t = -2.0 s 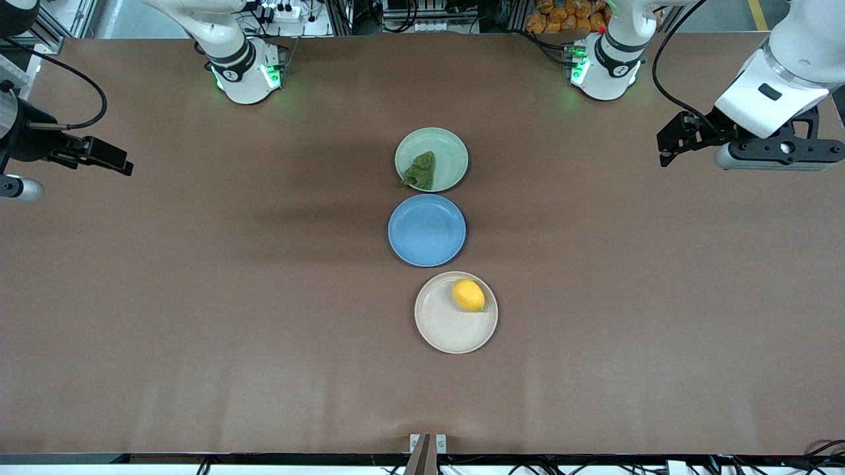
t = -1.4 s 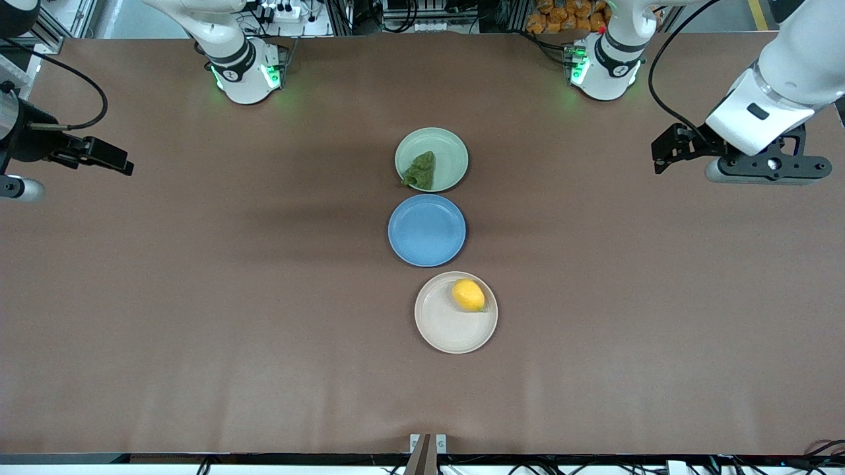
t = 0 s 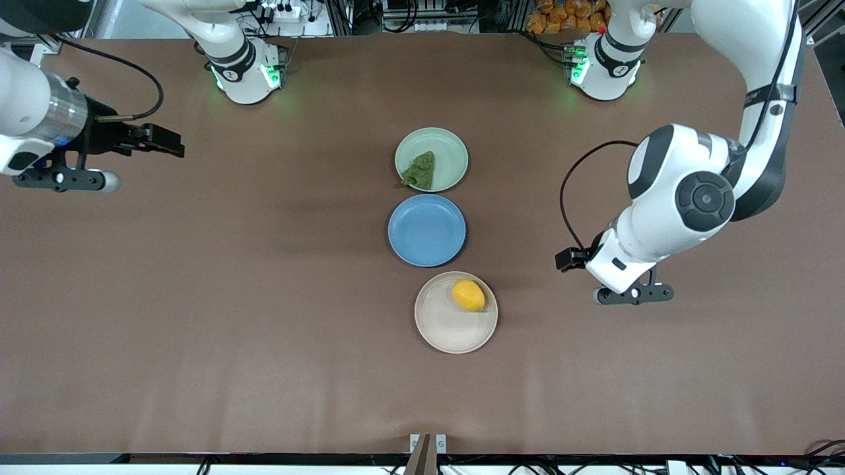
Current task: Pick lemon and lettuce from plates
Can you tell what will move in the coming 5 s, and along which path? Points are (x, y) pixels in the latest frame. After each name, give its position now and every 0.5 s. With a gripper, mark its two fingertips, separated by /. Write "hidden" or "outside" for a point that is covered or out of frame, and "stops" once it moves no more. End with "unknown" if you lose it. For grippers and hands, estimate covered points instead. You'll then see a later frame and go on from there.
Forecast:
robot's left gripper: (564, 267)/(606, 264) (552, 279)/(592, 276) (549, 280)/(589, 277) (547, 281)/(587, 279) (525, 288)/(563, 285) (513, 295)/(550, 290) (486, 305)/(522, 299) (464, 299)/(498, 290) (465, 301)/(494, 284) (462, 305)/(488, 284) (459, 307)/(484, 286)
robot's right gripper: (133, 150)/(182, 152) (166, 144)/(215, 147) (194, 140)/(243, 146) (219, 143)/(266, 150) (262, 142)/(307, 151) (283, 144)/(327, 154) (318, 146)/(360, 156) (352, 147)/(391, 158) (384, 152)/(420, 163) (396, 158)/(429, 168) (402, 163)/(433, 173)

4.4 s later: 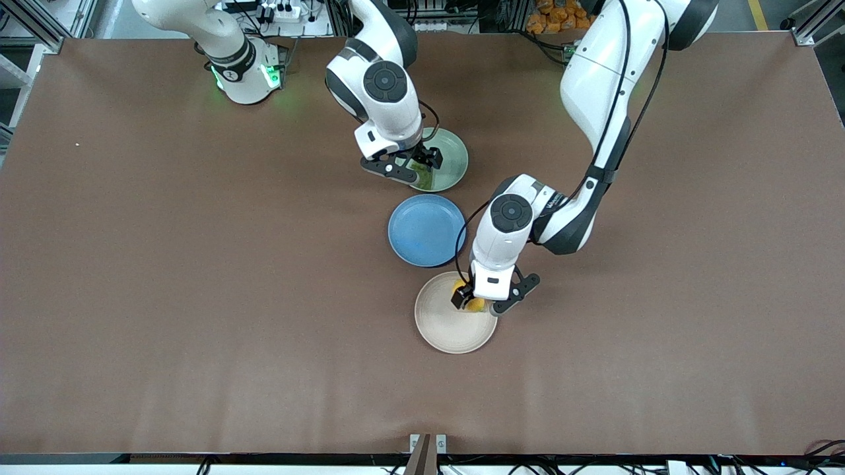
yellow lemon: (469, 296) (469, 296) (469, 296) (468, 298) (467, 300) (467, 301) (465, 302) (464, 303) (471, 307) (494, 302) (518, 289)
green lettuce leaf: (420, 170) (420, 170) (420, 170) (420, 170) (420, 170) (412, 168) (398, 165) (384, 161) hidden (291, 145) (239, 145)
robot's left gripper: (463, 304)/(490, 283) (459, 306)/(484, 285) (457, 308)/(483, 287) (453, 311)/(479, 290) (454, 313)/(479, 292) (452, 312)/(479, 292) (454, 313)/(477, 296) (456, 314)/(474, 300) (461, 319)/(479, 304) (487, 313)/(507, 298) (511, 308)/(533, 293)
robot's right gripper: (395, 157)/(429, 168) (400, 162)/(432, 171) (405, 166)/(436, 175) (410, 165)/(440, 175) (414, 170)/(433, 177) (421, 175)/(423, 176) (407, 172)/(409, 173) (383, 165)/(386, 166) (351, 158)/(353, 159) (300, 150)/(302, 151) (244, 149)/(247, 150)

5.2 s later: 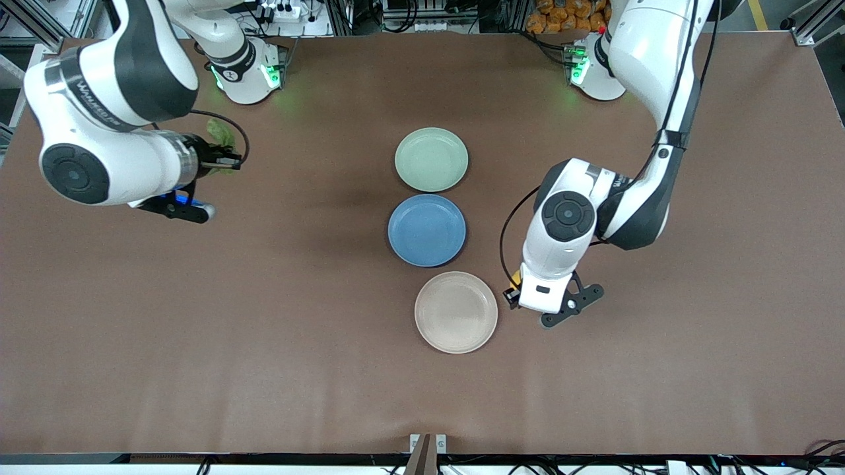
yellow lemon: (527, 284) (557, 281) (580, 282) (595, 284) (603, 285) (604, 285) (619, 289) (616, 289) (613, 289) (621, 289) (623, 286)
green lettuce leaf: (219, 145) (167, 154) (156, 181) (165, 203) (184, 217) (202, 223) (215, 226) (221, 226) stops
robot's left gripper: (519, 303)/(542, 289) (547, 299)/(572, 287) (569, 299)/(594, 289) (584, 299)/(609, 291) (591, 299)/(616, 291) (589, 297)/(615, 291) (608, 302)/(633, 295) (604, 301)/(630, 295) (601, 301)/(627, 295) (606, 300)/(632, 295) (613, 298)/(645, 292)
robot's right gripper: (226, 149)/(229, 150) (174, 157)/(177, 158) (164, 183)/(167, 183) (173, 205)/(175, 205) (190, 219)/(192, 219) (208, 225)/(210, 225) (218, 226)/(220, 227) (216, 223)/(227, 225) (179, 215)/(214, 219) (158, 208)/(196, 212) (133, 188)/(176, 192)

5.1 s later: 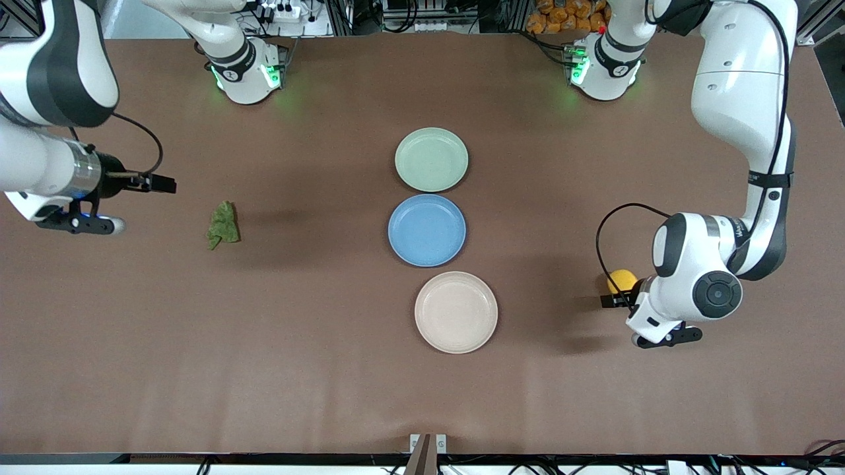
robot's left gripper: (610, 297)/(646, 291) (608, 298)/(645, 291) (608, 304)/(644, 297) (624, 293)/(660, 283) (657, 277)/(695, 265) (649, 255)/(688, 245) (650, 247)/(695, 242) (659, 221)/(707, 218) (681, 190)/(735, 186) (688, 175)/(744, 170) (691, 170)/(747, 166)
robot's right gripper: (129, 183)/(173, 187) (100, 156)/(149, 161) (87, 150)/(137, 154) (79, 151)/(130, 154) (85, 154)/(134, 157) stops

